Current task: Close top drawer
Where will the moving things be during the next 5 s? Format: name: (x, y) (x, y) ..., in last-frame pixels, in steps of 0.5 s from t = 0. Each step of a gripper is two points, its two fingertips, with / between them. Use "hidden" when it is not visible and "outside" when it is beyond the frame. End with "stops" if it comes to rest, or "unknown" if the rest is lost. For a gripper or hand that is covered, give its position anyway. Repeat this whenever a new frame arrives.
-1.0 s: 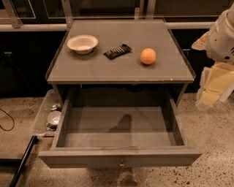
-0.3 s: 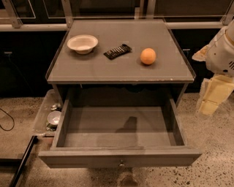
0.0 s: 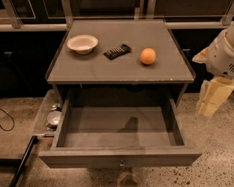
grey wooden drawer: (120, 127) (120, 127) (120, 127) (120, 127) (120, 127) (120, 127) (120, 127) (120, 127) (120, 127) (120, 127) (120, 119)
white gripper with yellow fingers: (193, 60)/(203, 117) (190, 86)/(194, 136) (183, 119)/(180, 148) (176, 140)/(176, 148) (176, 142)/(176, 144) (170, 149)/(170, 152) (163, 156)/(164, 159) (159, 160)/(159, 164) (159, 160)/(159, 164) (159, 158)/(161, 175) (159, 146)/(161, 180)

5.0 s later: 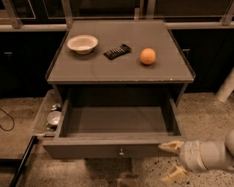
grey wooden drawer: (120, 119) (120, 111) (120, 106) (120, 102) (120, 100) (119, 98) (119, 94) (119, 91) stops
white gripper with yellow fingers: (159, 146)/(161, 180) (149, 138)/(149, 148) (146, 130)/(146, 133) (147, 125)/(147, 128) (155, 119)/(155, 121) (154, 117)/(154, 120) (156, 111)/(154, 126) (159, 102)/(156, 136) (160, 99)/(156, 140) (158, 89)/(160, 133) (157, 79)/(165, 127)

